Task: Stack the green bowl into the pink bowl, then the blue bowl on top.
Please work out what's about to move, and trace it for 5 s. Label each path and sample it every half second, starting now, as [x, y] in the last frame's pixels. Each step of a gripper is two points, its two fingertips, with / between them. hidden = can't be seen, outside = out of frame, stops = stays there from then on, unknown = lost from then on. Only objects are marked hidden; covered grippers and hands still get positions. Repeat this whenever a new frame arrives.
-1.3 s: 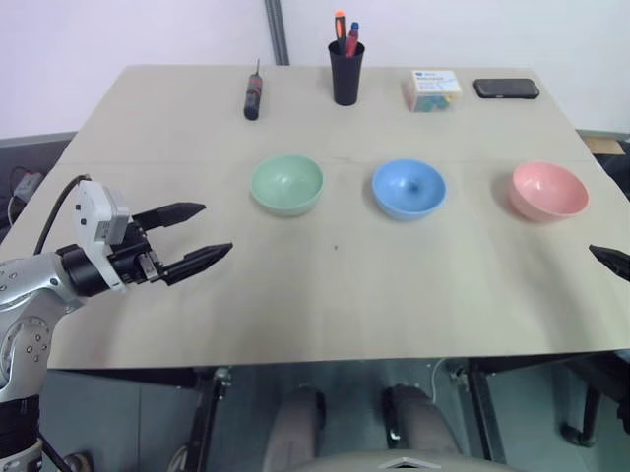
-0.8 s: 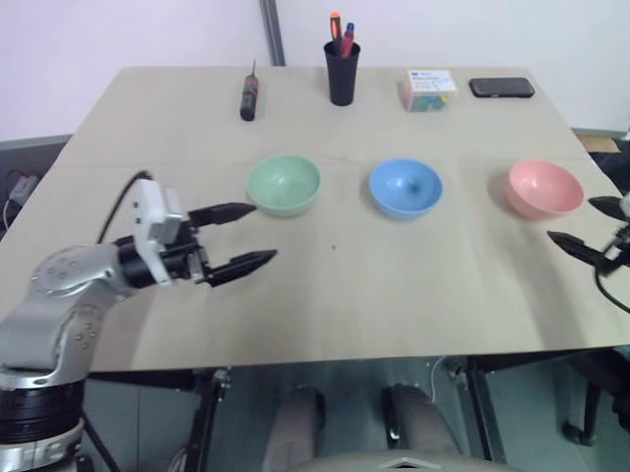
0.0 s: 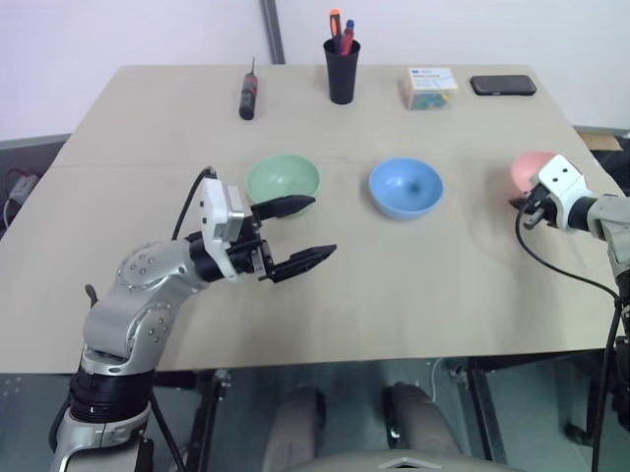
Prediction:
pink bowl: [545, 182] [495, 205] [444, 238] [413, 259] [413, 259] [413, 259] [409, 252] [408, 259] stops
green bowl: [285, 185] [285, 185] [285, 185] [285, 185] [285, 179] [358, 197] [399, 235] [409, 252] stops
blue bowl: [408, 188] [408, 188] [408, 188] [408, 188] [408, 188] [408, 188] [408, 188] [404, 187] [403, 187] [400, 186] [422, 162]
left gripper: [316, 200]/[337, 246] [296, 194]/[321, 237] [273, 188]/[302, 225] [269, 180]/[295, 208] [289, 195]/[302, 209] [348, 227]/[356, 238] [393, 248]/[385, 269] [357, 186]/[363, 227] [288, 223]/[302, 260] [273, 233]/[285, 274] [282, 224]/[298, 265]
right gripper: [508, 202]/[537, 181] [469, 231]/[494, 201] [430, 267]/[449, 223] [407, 269]/[428, 217] [411, 252]/[438, 203] [466, 282]/[502, 237] [495, 310]/[537, 260] [487, 266]/[520, 218] [443, 210]/[453, 164] [423, 216]/[421, 192] [431, 203]/[430, 198]

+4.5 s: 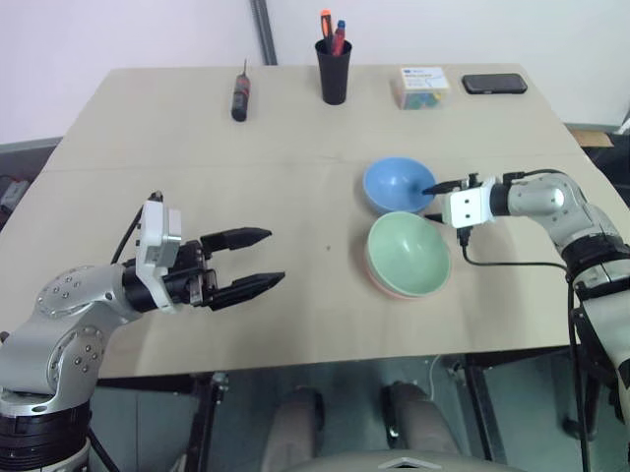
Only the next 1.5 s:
blue bowl: [400, 186] [422, 162] [418, 210] [422, 252]
left gripper: [273, 233]/[285, 274] [282, 224]/[298, 265] [287, 216]/[301, 258] [288, 223]/[303, 263]
right gripper: [423, 216]/[421, 192] [431, 203]/[430, 198] [432, 257]/[434, 245] [440, 267]/[453, 211]

